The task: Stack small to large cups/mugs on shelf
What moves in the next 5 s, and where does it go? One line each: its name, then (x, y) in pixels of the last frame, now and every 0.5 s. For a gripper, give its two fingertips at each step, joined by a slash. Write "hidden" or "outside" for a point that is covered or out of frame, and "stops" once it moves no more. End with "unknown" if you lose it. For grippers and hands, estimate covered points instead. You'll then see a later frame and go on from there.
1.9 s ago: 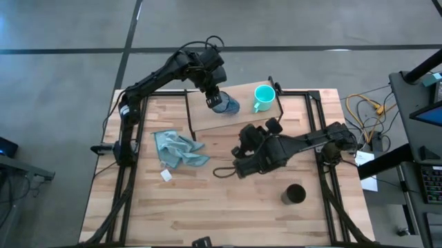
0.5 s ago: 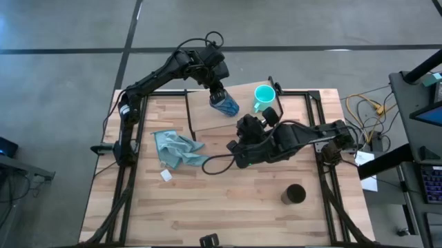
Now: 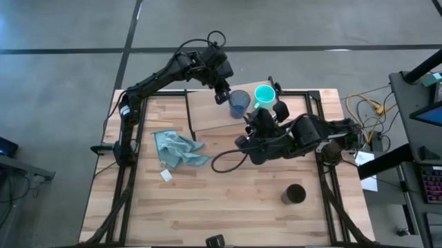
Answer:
black cup: (294, 194) (294, 194) (294, 194) (294, 194) hidden hidden hidden (266, 172) (244, 143) (223, 115) (210, 105)
robot's left gripper: (229, 85)/(230, 88) (232, 90)/(233, 92) (230, 107)/(231, 110) (217, 116)/(217, 120) (209, 113)/(208, 116) (205, 114)/(205, 118) (205, 114)/(205, 118) (196, 111)/(196, 115) (192, 105)/(193, 109) (193, 108)/(194, 112) (196, 103)/(196, 103)
robot's right gripper: (245, 116)/(247, 114) (246, 120)/(248, 118) (249, 159)/(251, 157) (272, 195)/(274, 193) (286, 201)/(288, 200) (290, 198)/(293, 197) (291, 197)/(291, 197) (265, 180)/(265, 180) (240, 137)/(240, 137) (230, 120)/(230, 120) (221, 113)/(221, 113)

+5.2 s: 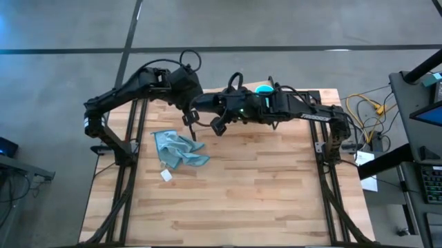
robot's left gripper: (197, 104)/(197, 104) (199, 105)/(199, 105) (196, 104)/(196, 104) (199, 105)/(199, 105) (202, 99)/(202, 99) (200, 98)/(200, 98) (200, 107)/(200, 108) (201, 102)/(201, 102) (204, 103)/(205, 103) (204, 107)/(204, 107) (205, 109)/(205, 109)

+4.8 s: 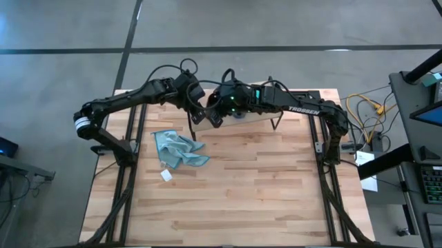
robot's left gripper: (205, 108)/(205, 108) (205, 109)/(206, 110) (205, 110)/(205, 110) (187, 109)/(188, 109) (168, 110)/(168, 110) (149, 112)/(149, 112) (144, 120)/(144, 120) (149, 122)/(149, 122) (154, 114)/(154, 114) (152, 106)/(152, 106) (155, 109)/(155, 109)
robot's right gripper: (211, 107)/(211, 107) (209, 107)/(210, 107) (208, 107)/(210, 105) (208, 120)/(210, 118) (214, 142)/(214, 142) (234, 144)/(234, 144) (256, 137)/(256, 137) (279, 136)/(279, 136) (279, 132)/(279, 132) (282, 103)/(282, 103) (280, 109)/(280, 109)

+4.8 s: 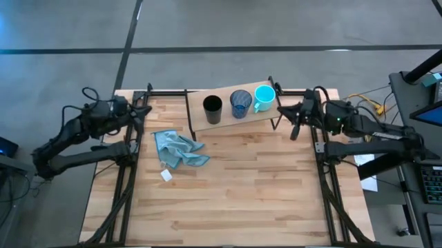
robot's left gripper: (156, 107)/(156, 107) (142, 109)/(142, 109) (159, 115)/(159, 115) (166, 120)/(166, 120) (166, 120)/(166, 120) (167, 121)/(167, 121) (172, 128)/(172, 128) (174, 130)/(174, 130) stops
robot's right gripper: (276, 107)/(276, 107) (285, 114)/(285, 114) (280, 121)/(280, 121) (279, 124)/(279, 124) (280, 128)/(280, 128) stops

